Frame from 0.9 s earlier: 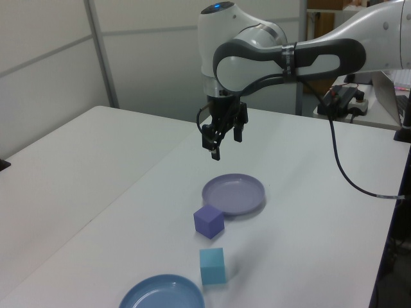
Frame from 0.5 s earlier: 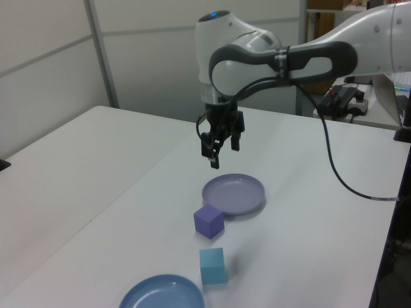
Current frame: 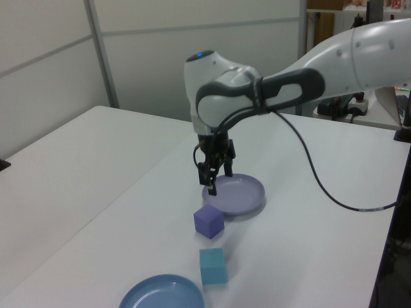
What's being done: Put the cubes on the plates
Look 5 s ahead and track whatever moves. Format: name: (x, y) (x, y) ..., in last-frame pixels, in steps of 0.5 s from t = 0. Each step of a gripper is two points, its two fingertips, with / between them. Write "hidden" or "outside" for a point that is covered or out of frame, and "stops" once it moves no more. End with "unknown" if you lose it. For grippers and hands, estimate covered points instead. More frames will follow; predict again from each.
purple cube: (209, 221) (209, 221) (206, 221) (215, 196) (228, 184) (229, 188) (229, 188) hidden hidden hidden hidden
gripper: (229, 177)/(214, 195) (220, 200)/(206, 219) (216, 216)/(204, 234) (214, 190)/(203, 201) (240, 179)/(229, 189) (238, 170)/(223, 185) (212, 215)/(206, 237) (210, 236)/(214, 262) (207, 230)/(211, 256) (211, 248)/(218, 274) (216, 239)/(221, 265)

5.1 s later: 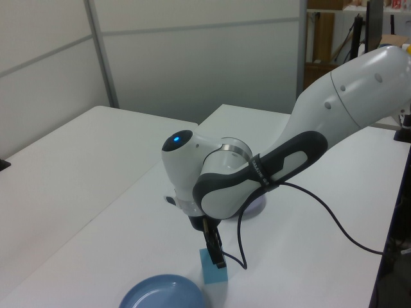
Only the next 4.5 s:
light blue cube: (214, 265) (211, 264) (196, 258) (168, 297) (158, 295) stops
gripper: (217, 241)/(222, 266) (217, 249)/(221, 268) (204, 244)/(205, 261) (177, 283)/(175, 303) (173, 249)/(158, 277) (230, 159)/(210, 177) (243, 147)/(221, 163) stops

